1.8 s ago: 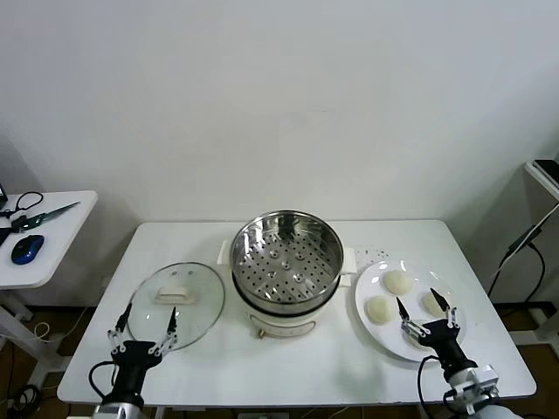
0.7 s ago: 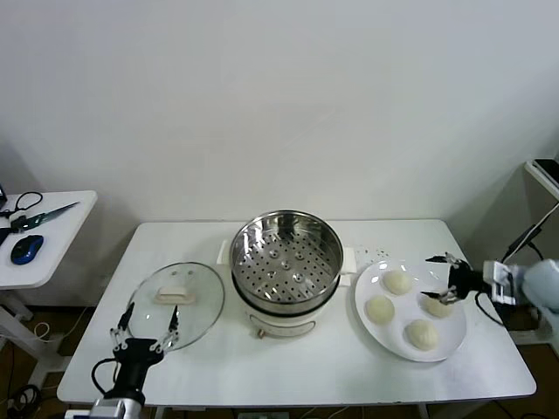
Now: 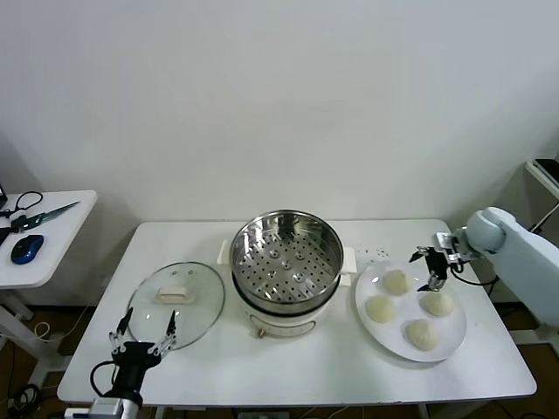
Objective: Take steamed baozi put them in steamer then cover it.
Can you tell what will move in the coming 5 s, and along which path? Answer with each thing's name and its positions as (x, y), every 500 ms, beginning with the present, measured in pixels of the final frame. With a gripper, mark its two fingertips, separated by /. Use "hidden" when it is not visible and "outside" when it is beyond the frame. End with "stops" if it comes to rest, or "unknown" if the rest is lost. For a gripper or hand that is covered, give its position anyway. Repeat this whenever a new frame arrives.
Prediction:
white baozi: (397, 282) (396, 282) (395, 281) (394, 267) (365, 246) (319, 220) (295, 225) (290, 238) stops
robot's left gripper: (132, 307)/(174, 310) (134, 310)/(175, 313) (135, 310)/(176, 313) (134, 312)/(175, 315) (134, 313)/(175, 317) stops
robot's right gripper: (408, 265)/(416, 294) (396, 270)/(404, 297) (395, 273)/(403, 296) (393, 264)/(402, 285) (364, 207)/(381, 225) (299, 203)/(324, 211) (280, 230)/(305, 232) (278, 244)/(306, 245) (283, 232)/(315, 233) (324, 205)/(349, 228) (384, 251)/(397, 281)

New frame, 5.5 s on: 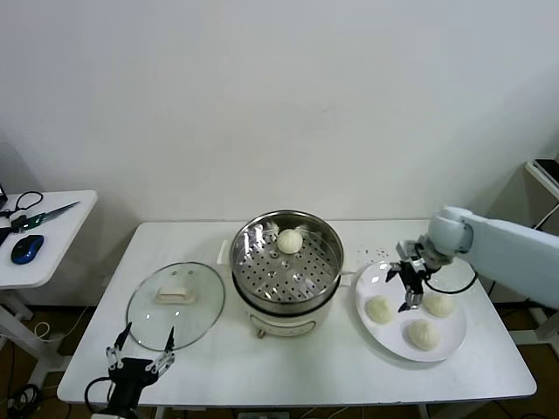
white baozi: (380, 309) (380, 309) (380, 307) (379, 277) (347, 227) (297, 224) (267, 251) (264, 267) stops
robot's left gripper: (131, 322)/(173, 326) (132, 325)/(174, 329) (132, 327)/(173, 332) (136, 326)/(177, 330) (145, 318)/(185, 324) (147, 317)/(188, 323) (146, 317)/(186, 322) (146, 317)/(187, 323) (148, 316)/(188, 321) (144, 316)/(185, 321) (140, 320)/(182, 325)
robot's right gripper: (389, 287)/(399, 317) (381, 296)/(390, 326) (379, 298)/(386, 323) (380, 268)/(387, 292) (344, 205)/(348, 229) (278, 217)/(284, 241) (264, 247)/(270, 271) (260, 255)/(268, 284) (291, 234)/(301, 263) (360, 246)/(374, 277) (409, 290)/(424, 323)

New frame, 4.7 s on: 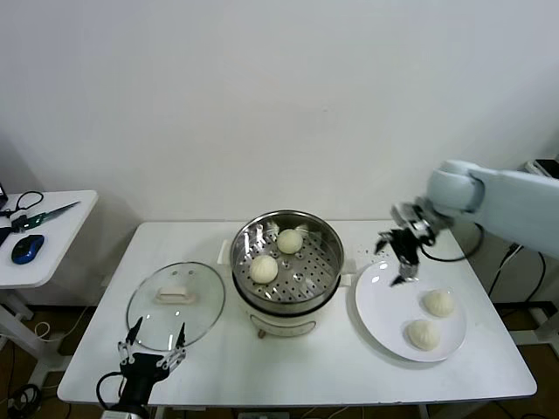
white baozi: (423, 334) (423, 334) (423, 334) (422, 334) (418, 323) (394, 242) (323, 226) (303, 268) (295, 286) stops
robot's left gripper: (143, 317)/(184, 322) (139, 322)/(180, 326) (137, 324)/(179, 329) (138, 324)/(179, 329) (138, 324)/(179, 329) (139, 322)/(180, 327) (135, 324)/(176, 329) (135, 327)/(176, 332) (137, 327)/(178, 332) (138, 326)/(178, 330) (139, 321)/(180, 327)
robot's right gripper: (386, 263)/(400, 295) (416, 304)/(432, 337) (421, 319)/(438, 351) (418, 323)/(432, 350) (412, 308)/(427, 333) (376, 231)/(401, 247) (305, 230)/(334, 234) (280, 277)/(310, 277) (280, 292)/(314, 291) (285, 270)/(321, 272) (333, 219)/(360, 241)

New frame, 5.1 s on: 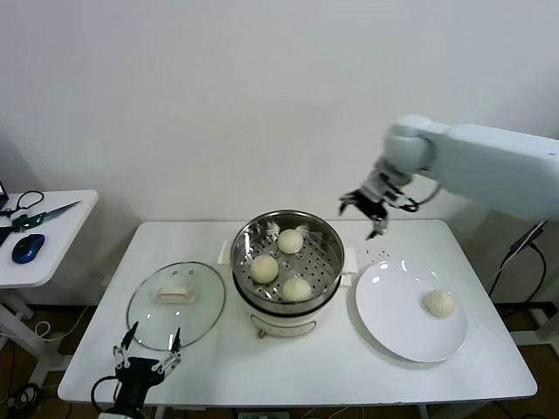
white baozi: (438, 303) (438, 303) (438, 303) (438, 303) (438, 301) (411, 260) (360, 232) (320, 231) (313, 255) (314, 261) (314, 261)
robot's left gripper: (138, 321)/(180, 327) (140, 323)/(181, 328) (140, 326)/(182, 332) (140, 327)/(182, 333) (140, 328)/(181, 334) (148, 324)/(189, 330) (162, 322)/(202, 329) (168, 321)/(208, 329) (166, 321)/(205, 329) (166, 320)/(205, 328) (166, 316)/(205, 325)
robot's right gripper: (351, 218)/(375, 244) (415, 259)/(432, 289) (437, 285)/(452, 315) (437, 290)/(450, 320) (436, 292)/(447, 318) (409, 254)/(416, 279) (353, 208)/(358, 233) (318, 223)/(324, 248) (314, 248)/(320, 273) (313, 247)/(320, 275) (316, 228)/(322, 257)

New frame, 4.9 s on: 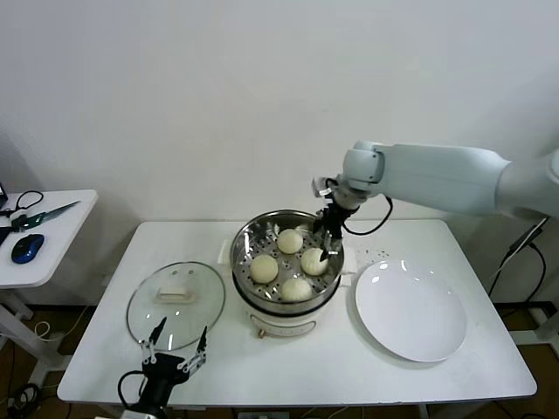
glass lid with white handle: (176, 306) (176, 306) (176, 306) (176, 306) (176, 306) (176, 306) (176, 305) (176, 304) (171, 303) (159, 296) (147, 282)
robot's left gripper: (167, 317)/(206, 326) (158, 309)/(197, 318) (146, 301)/(187, 309) (136, 290)/(172, 306) (160, 296)/(174, 318) (171, 282)/(175, 303) (172, 270)/(175, 290) (171, 269)/(174, 283) (172, 276)/(173, 279) (153, 272)/(154, 274) (125, 258)/(126, 260)
robot's right gripper: (317, 233)/(323, 262) (317, 204)/(318, 235) (334, 196)/(318, 223) (374, 212)/(348, 230) (413, 242)/(384, 252) (421, 257)/(391, 266) (416, 263)/(386, 272) (412, 269)/(383, 280) (411, 273)/(382, 284) (416, 272)/(387, 283) (420, 270)/(391, 280)

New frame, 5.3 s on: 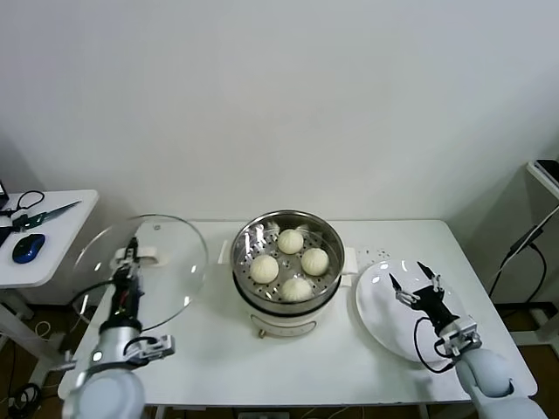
glass lid with white handle: (140, 273) (208, 257) (264, 252) (287, 255) stops
robot's left gripper: (131, 239)/(133, 241) (201, 221)/(201, 223) (259, 216)/(259, 219) (284, 221)/(284, 223) (285, 224)/(285, 226) (285, 224)/(286, 226) (285, 224)/(285, 226) (285, 225)/(285, 227) (281, 219)/(282, 235) (258, 219)/(266, 245) (184, 238)/(212, 259)
robot's right gripper: (418, 267)/(390, 278) (422, 266)/(394, 277) (425, 269)/(396, 280) (427, 271)/(398, 282) (427, 271)/(398, 282) (429, 272)/(400, 283) (429, 272)/(400, 283) (429, 272)/(400, 283) (430, 271)/(400, 282) (432, 271)/(402, 281) (435, 274)/(405, 283)

